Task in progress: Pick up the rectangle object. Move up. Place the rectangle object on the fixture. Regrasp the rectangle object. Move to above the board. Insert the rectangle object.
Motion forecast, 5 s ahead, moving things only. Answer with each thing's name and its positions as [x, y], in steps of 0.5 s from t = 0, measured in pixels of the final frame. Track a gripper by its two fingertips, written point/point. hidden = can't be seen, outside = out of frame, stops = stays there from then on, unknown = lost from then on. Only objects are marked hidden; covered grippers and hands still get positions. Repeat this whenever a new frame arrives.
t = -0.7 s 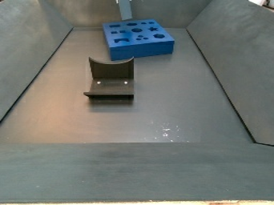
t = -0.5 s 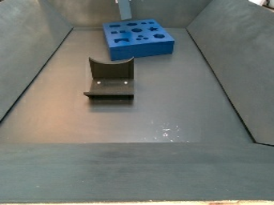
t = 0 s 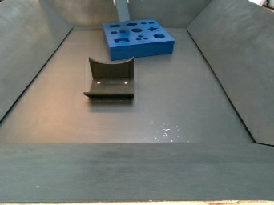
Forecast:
grey-blue rectangular block: [122, 7] [122, 7] [122, 6] [120, 7] [119, 8] [117, 9] [115, 7] [113, 6] [111, 10] [112, 12] [113, 12]
robot gripper: [115, 5]/[128, 3] [115, 5]/[128, 3] [114, 5]/[128, 3] [113, 6]/[126, 3] [112, 6]/[125, 4] [110, 7]/[123, 5] [107, 6]/[121, 4] [106, 5]/[119, 3] [104, 9]/[117, 7] [105, 10]/[118, 9] [107, 11]/[120, 10]

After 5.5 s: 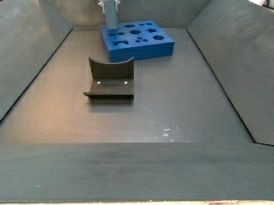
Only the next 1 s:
grey-blue rectangular block: [111, 15] [111, 19] [112, 24]
robot gripper: [104, 13]/[117, 12] [105, 18]/[118, 17] [105, 23]/[118, 21]

